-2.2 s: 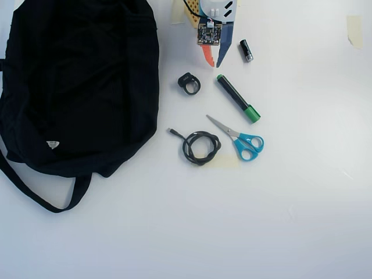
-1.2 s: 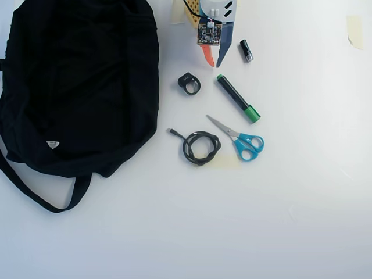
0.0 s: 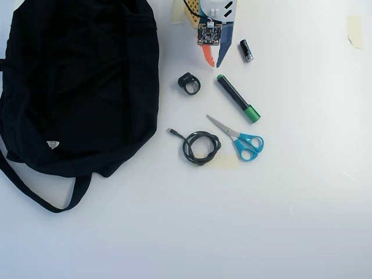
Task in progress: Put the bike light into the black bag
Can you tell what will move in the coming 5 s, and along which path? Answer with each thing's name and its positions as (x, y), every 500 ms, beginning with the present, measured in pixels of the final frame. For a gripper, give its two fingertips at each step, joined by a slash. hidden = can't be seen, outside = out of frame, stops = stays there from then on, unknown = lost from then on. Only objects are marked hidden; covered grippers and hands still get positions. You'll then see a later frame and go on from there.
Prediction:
gripper: (213, 66)/(217, 67) (216, 76)/(220, 77) (233, 78)/(239, 78) (243, 122)/(249, 123) (230, 147)/(236, 147) (212, 163)/(219, 164) (205, 144)/(210, 144) (201, 107)/(206, 106) (197, 84)/(201, 82) (191, 80)/(195, 76) (188, 83)/(192, 77)

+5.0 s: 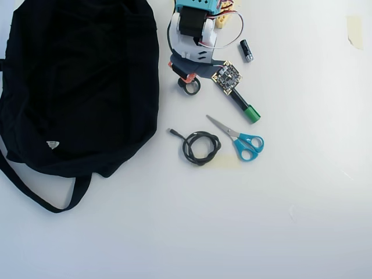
gripper: (188, 83)/(192, 77) (183, 90)/(192, 78) (179, 96)/(191, 80) (175, 103)/(191, 81) (174, 104)/(191, 81) (175, 105)/(190, 82) (178, 102)/(190, 83) (186, 88)/(191, 84) stops

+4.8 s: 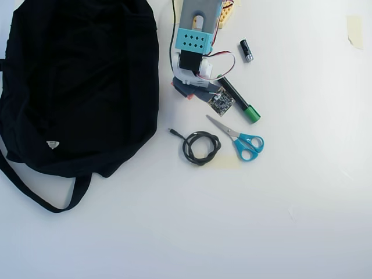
black bike light: hidden hidden hidden hidden (190, 86) (178, 73) (105, 54) (86, 61) stops
gripper: (188, 87)/(192, 84) (189, 86)/(193, 83) (188, 88)/(194, 85) (188, 95)/(194, 95) (178, 89)/(185, 89) (164, 74)/(171, 74) (90, 47)/(97, 49) (81, 51)/(93, 57) (136, 78)/(164, 93) (204, 67)/(212, 71) (214, 65)/(218, 66)

